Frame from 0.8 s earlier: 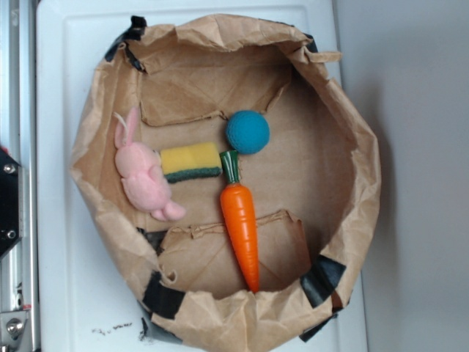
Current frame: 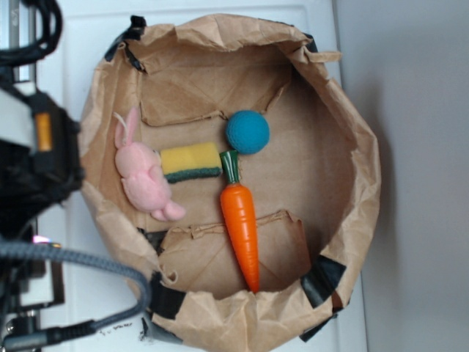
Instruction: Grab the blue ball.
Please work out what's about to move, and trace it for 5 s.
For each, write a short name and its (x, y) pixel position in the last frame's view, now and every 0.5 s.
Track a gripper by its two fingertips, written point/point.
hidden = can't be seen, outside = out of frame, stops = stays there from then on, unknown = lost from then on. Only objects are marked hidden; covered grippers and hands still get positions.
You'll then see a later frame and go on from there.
blue ball: (248, 132) (248, 132) (248, 132) hidden hidden hidden (215, 135) (196, 129) (237, 140) hidden hidden
orange toy carrot: (240, 219) (240, 219) (240, 219) (240, 219) (240, 219) (231, 218) (187, 216) (239, 217) (266, 210) (276, 208) (276, 208)
pink plush bunny: (144, 173) hidden hidden hidden (144, 173) (142, 171) (132, 163) (123, 161) (132, 157) stops
yellow and green sponge: (191, 162) (191, 162) (191, 162) (191, 162) (191, 162) (191, 162) hidden hidden (169, 156) stops
robot's right gripper: (39, 165)/(47, 288) (39, 167)/(46, 290) (137, 159)/(154, 262) (196, 142)/(234, 218) (224, 136)/(264, 199) (238, 132)/(275, 187) (191, 141)/(217, 180) (159, 136)/(175, 163) (208, 155)/(221, 175) (255, 183)/(266, 202) (267, 187)/(278, 208)

